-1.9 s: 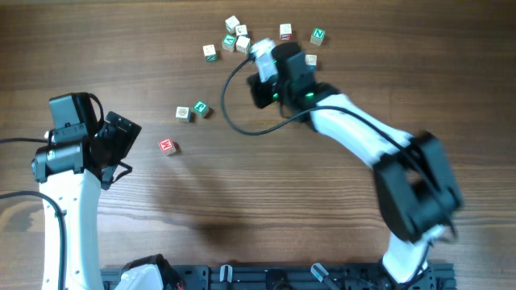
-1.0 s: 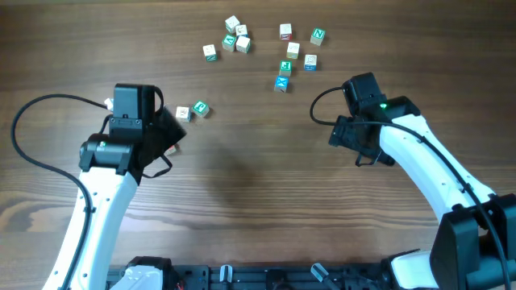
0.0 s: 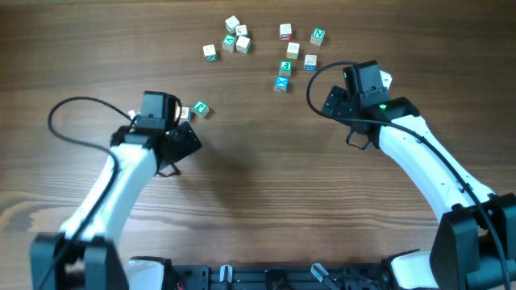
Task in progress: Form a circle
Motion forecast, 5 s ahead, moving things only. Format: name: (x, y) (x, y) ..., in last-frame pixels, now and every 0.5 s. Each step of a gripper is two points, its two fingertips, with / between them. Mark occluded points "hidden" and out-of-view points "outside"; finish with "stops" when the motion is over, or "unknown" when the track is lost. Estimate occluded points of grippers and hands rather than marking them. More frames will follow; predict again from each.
robot's left gripper: (156, 159)/(190, 139) (158, 162)/(190, 145) (156, 160)/(180, 145) (165, 152)/(172, 148) (147, 150)/(155, 144) (141, 155)/(171, 132) (204, 93)/(222, 84) (245, 95)/(247, 94) (223, 92)/(223, 92) (220, 98)/(220, 98) (214, 104)/(214, 104)

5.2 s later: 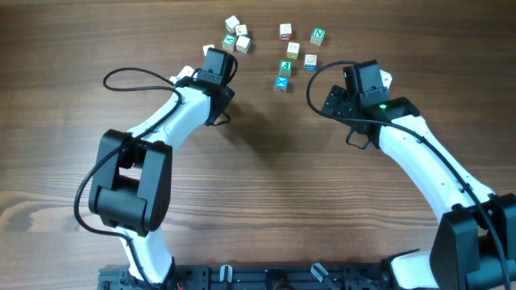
robot's left gripper: (214, 105)/(214, 105) (209, 104)/(209, 104) (208, 103)/(208, 103) (207, 104)/(207, 104) (206, 102)/(206, 102) (204, 103)/(204, 103) (208, 96)/(208, 96) (218, 116)/(218, 116) (213, 114)/(213, 114) stops

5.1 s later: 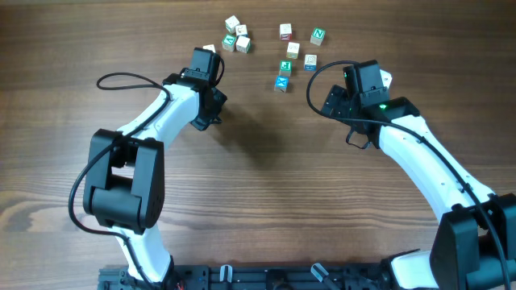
robot's left gripper: (210, 114)/(210, 114) (210, 114)/(210, 114) (208, 113)/(208, 113) (214, 83)/(214, 83) (186, 99)/(186, 99) (185, 105)/(185, 105) (188, 97)/(188, 97) (210, 113)/(210, 113) (207, 122)/(207, 122) (168, 139)/(172, 133) (137, 145)/(152, 128)

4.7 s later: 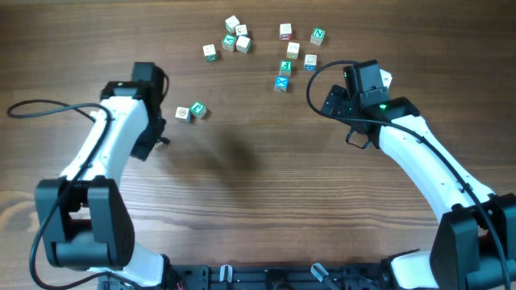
robot's left gripper: (137, 155)/(145, 142) (147, 156)/(162, 140) (147, 148)/(163, 135) (143, 146)/(149, 141) (213, 130)/(220, 127) (201, 139)/(208, 136) (189, 137)/(198, 132) (190, 136)/(205, 129) (195, 140)/(204, 135) (196, 136)/(204, 132) (194, 133)/(204, 128)

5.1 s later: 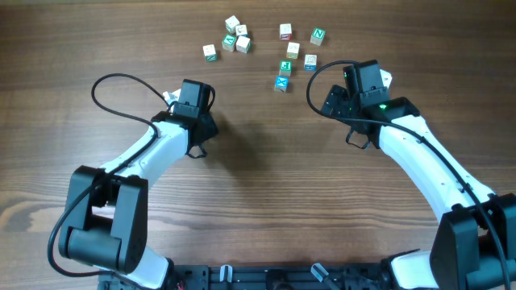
robot's left gripper: (193, 133)/(203, 128) (192, 131)/(204, 126) (190, 134)/(207, 126) (194, 133)/(204, 128) (195, 132)/(204, 127) (191, 134)/(208, 125) (185, 128)/(198, 120) (159, 126)/(163, 119) (166, 123)/(167, 120) stops

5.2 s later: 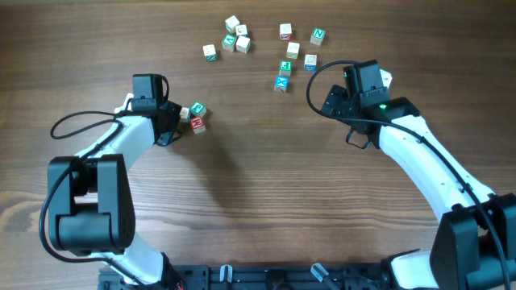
robot's left gripper: (169, 122)/(170, 120) (168, 119)/(169, 117) (168, 119)/(170, 117) (170, 119)/(171, 117) (169, 123)/(171, 119) (172, 145)/(174, 139) (219, 121)/(222, 118) (213, 103)/(214, 103) (224, 130)/(224, 130) (212, 137)/(212, 137) (208, 140)/(208, 140)

